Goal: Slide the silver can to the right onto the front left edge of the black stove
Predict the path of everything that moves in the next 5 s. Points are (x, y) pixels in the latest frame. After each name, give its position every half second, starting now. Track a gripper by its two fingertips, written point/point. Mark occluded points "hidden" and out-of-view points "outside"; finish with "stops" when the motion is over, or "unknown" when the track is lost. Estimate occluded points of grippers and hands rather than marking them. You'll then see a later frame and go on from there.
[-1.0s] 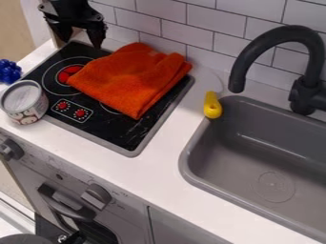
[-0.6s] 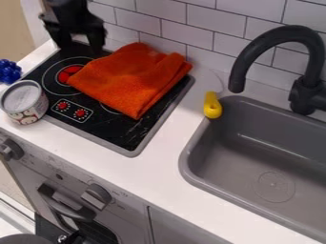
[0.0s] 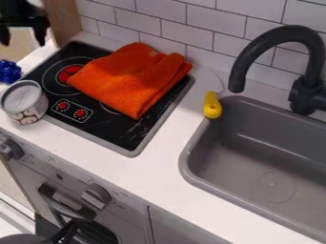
silver can: (24, 102) (24, 102) (24, 102) (24, 102) (26, 103) (28, 104) (30, 105) (34, 107) (36, 109) (39, 112) (46, 117)
black robot gripper: (5, 45)/(42, 46) (0, 54)/(16, 52) (0, 72)/(2, 62) (0, 96)/(6, 80) (1, 105)/(13, 84) (2, 111)/(22, 85) (3, 114)/(28, 85) (7, 114)/(30, 86) (9, 117)/(32, 88) (12, 121)/(34, 91) (18, 129)/(40, 97)

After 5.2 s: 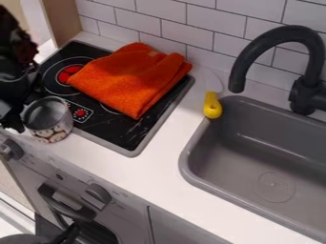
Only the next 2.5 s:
silver can: (48, 120) (55, 119) (55, 117) (54, 112) (50, 114) (50, 114)
black robot gripper: (21, 132)/(42, 99) (27, 130)/(48, 97) (28, 124)/(49, 91) (24, 109)/(46, 79) (10, 99)/(35, 73) (2, 78)/(35, 62)

